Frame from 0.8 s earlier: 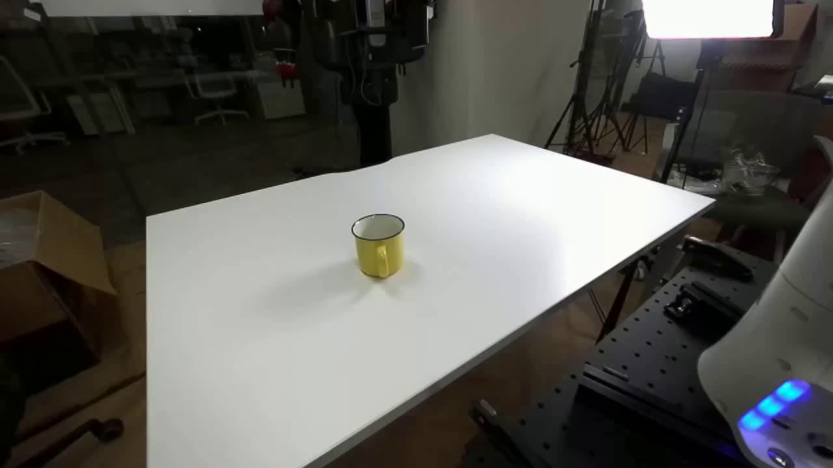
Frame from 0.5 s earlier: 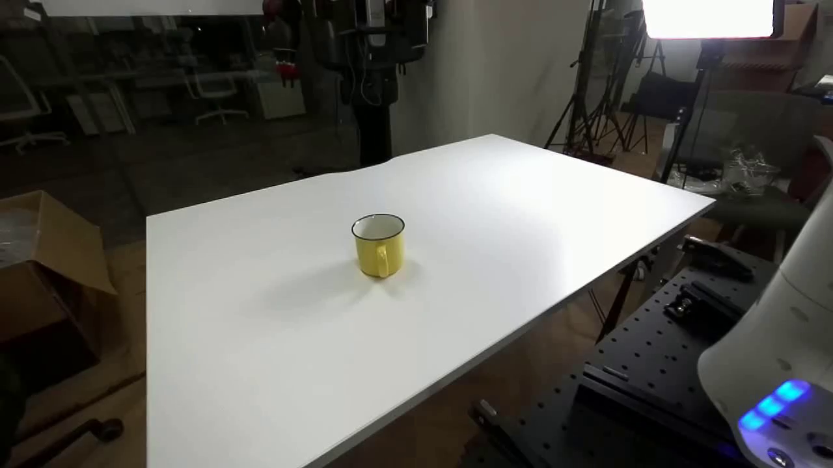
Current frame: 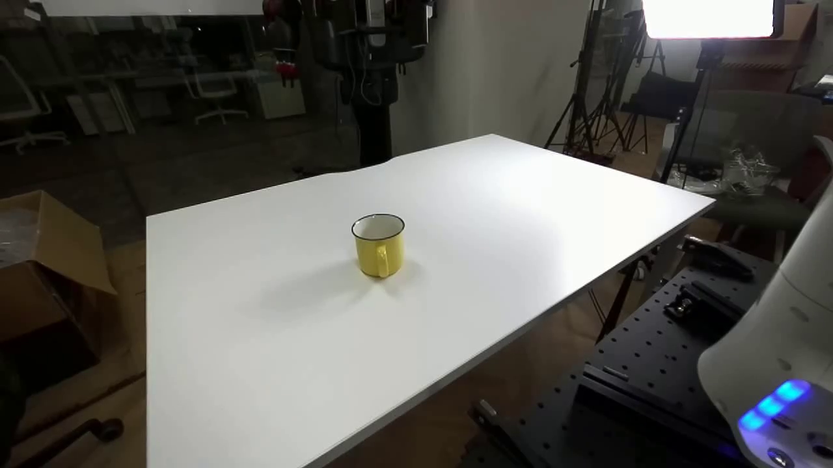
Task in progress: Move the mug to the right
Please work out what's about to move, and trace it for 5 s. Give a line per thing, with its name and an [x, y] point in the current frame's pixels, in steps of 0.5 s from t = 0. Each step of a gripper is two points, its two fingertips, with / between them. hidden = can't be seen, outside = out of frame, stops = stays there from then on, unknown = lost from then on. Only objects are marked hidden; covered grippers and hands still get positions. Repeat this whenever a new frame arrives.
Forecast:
gripper: [414, 44]/[348, 30] [414, 44]/[349, 33] [424, 46]/[383, 62] [422, 49]/[382, 66] [419, 49]/[380, 66] [423, 80]/[393, 93] [439, 128]/[413, 138] [439, 131]/[416, 149] [413, 168]/[392, 188] [404, 175]/[385, 197] [386, 196]/[370, 220]

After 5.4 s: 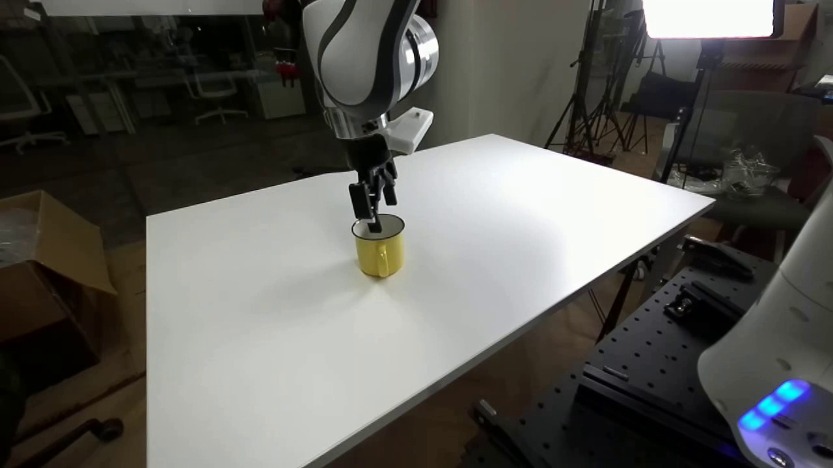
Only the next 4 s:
yellow mug: [379, 246] [380, 245] [385, 243] [390, 244] [403, 240] [468, 224] [531, 223] [548, 224] [549, 225]
gripper: [390, 203]/[375, 229] [401, 213]/[390, 234] [402, 220]/[398, 228] [397, 221]/[396, 225] [402, 218]/[401, 221] [478, 201]/[476, 204] [554, 202]/[551, 203] [577, 195]/[566, 199] [578, 182]/[556, 192]

